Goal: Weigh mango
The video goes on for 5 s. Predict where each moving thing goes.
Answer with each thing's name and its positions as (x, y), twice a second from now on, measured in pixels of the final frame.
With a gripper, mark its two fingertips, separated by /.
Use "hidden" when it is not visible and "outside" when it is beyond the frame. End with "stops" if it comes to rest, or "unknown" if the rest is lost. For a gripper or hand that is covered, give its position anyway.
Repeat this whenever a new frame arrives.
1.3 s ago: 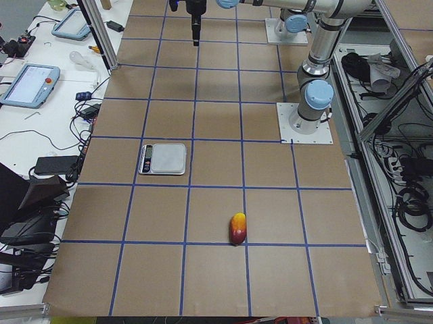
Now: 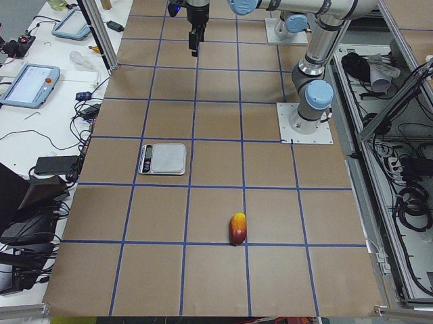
red and yellow mango: (237, 229) (237, 229) (237, 229) (237, 229) (237, 229) (237, 229) (237, 229) (231, 224) (223, 219) (208, 203) (188, 178)
black two-finger gripper: (195, 56)/(200, 43) (203, 97)/(216, 81) (211, 140)/(230, 124) (219, 185)/(243, 177) (224, 217)/(251, 215) (226, 224)/(250, 222) (227, 230)/(249, 230) (221, 227)/(242, 227) (213, 222)/(234, 221) (198, 206)/(219, 205) (178, 181)/(197, 180)

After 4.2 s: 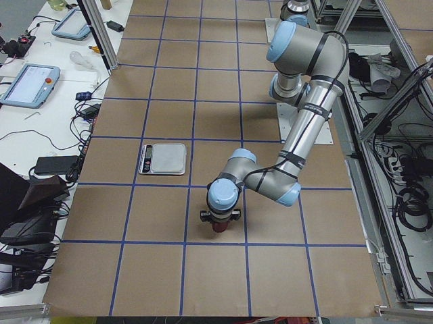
red and yellow mango: (220, 217) (199, 192) (178, 167) (166, 154) stops
black two-finger gripper: (209, 219)/(231, 219) (189, 195)/(209, 193) (169, 170)/(187, 168) (157, 157)/(175, 155) (155, 157)/(174, 156) (162, 144)/(184, 140) (170, 131)/(193, 124) (180, 113)/(201, 102) (192, 90)/(207, 75) (195, 65)/(204, 50) (197, 51)/(201, 36)

